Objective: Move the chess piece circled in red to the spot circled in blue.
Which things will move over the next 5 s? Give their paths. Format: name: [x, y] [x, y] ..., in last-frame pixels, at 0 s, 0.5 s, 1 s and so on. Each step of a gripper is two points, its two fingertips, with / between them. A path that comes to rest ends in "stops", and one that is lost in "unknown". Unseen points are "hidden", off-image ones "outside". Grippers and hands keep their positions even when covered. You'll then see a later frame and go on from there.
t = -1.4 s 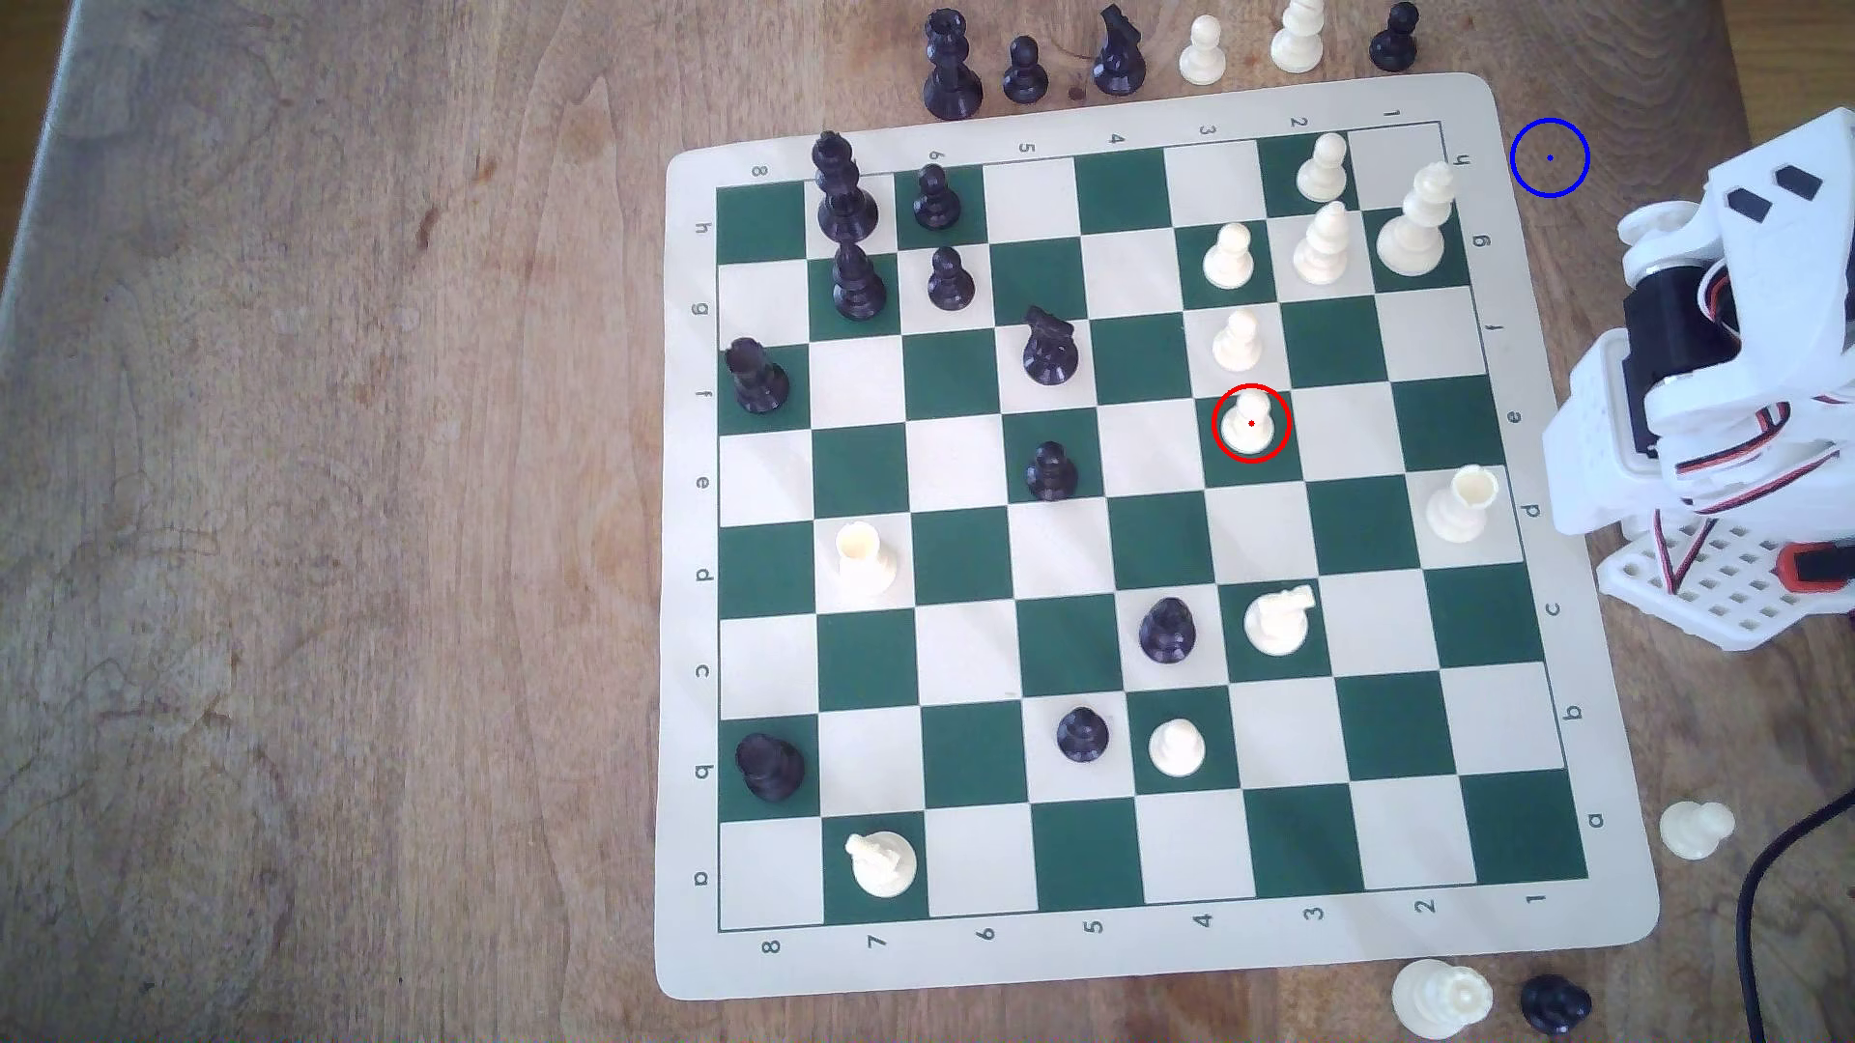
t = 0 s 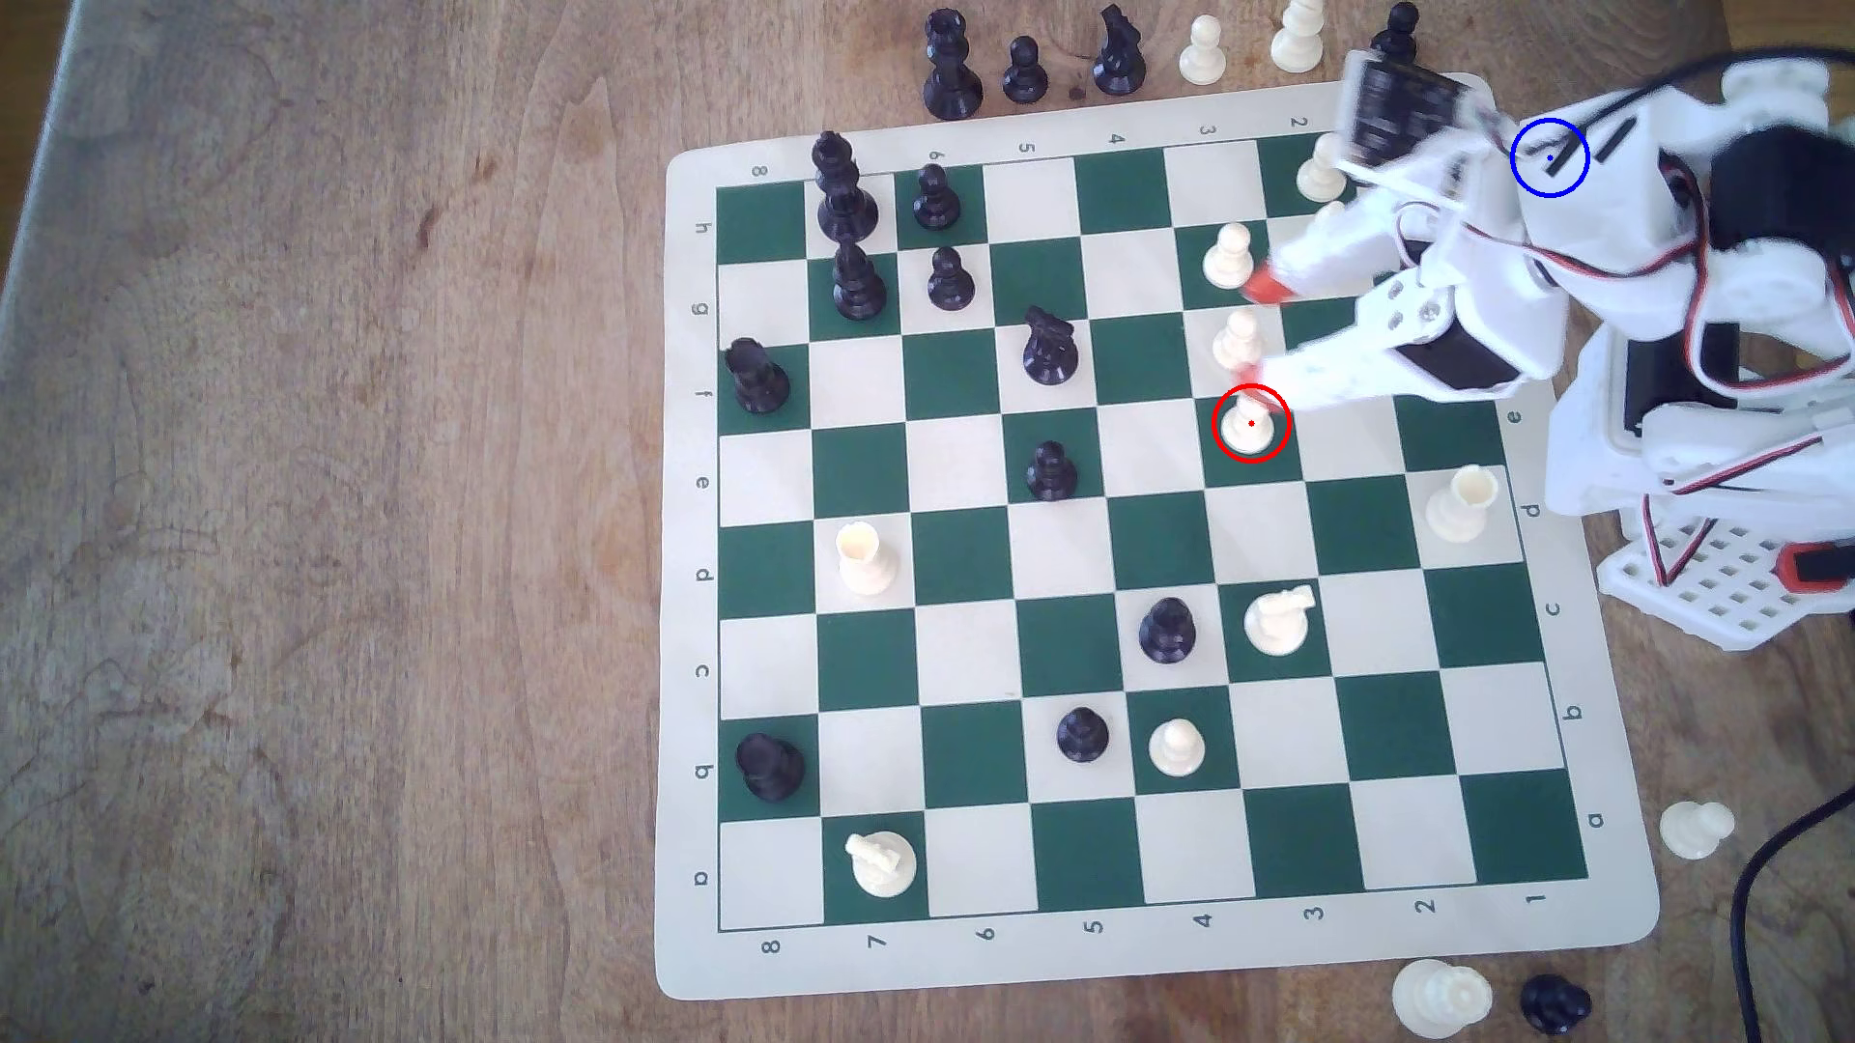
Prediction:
white pawn: [1246, 423] [1246, 423] [1246, 423] [1246, 423] [1246, 423] [1260, 387] [1352, 203] [1507, 62] [1551, 112] [1562, 133] [1553, 129]
gripper: [1249, 359]/[1250, 307] [1293, 392]/[1309, 341] [1258, 395]/[1275, 356] [1240, 418]/[1255, 382] [1221, 433]/[1233, 401] [1242, 425]/[1248, 410] [1337, 194]/[1348, 182] [1514, 54]/[1530, 47] [1544, 93]/[1560, 87] [1550, 113]/[1566, 107] [1543, 110]/[1558, 103]

